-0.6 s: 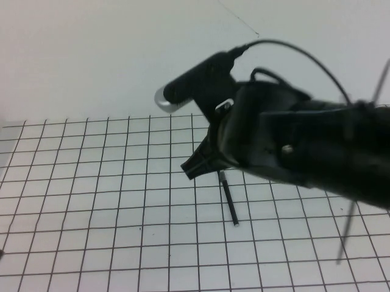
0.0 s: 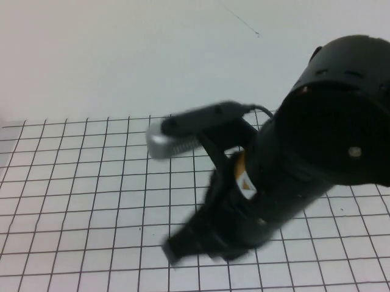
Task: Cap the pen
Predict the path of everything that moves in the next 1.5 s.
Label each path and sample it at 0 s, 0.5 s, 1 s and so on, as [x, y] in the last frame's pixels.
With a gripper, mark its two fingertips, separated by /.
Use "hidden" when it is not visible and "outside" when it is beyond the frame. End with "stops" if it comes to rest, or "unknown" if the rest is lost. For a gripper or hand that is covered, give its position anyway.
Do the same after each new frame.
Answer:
robot's right gripper: [185, 238]/[185, 238] [184, 183]/[184, 183] outside outside

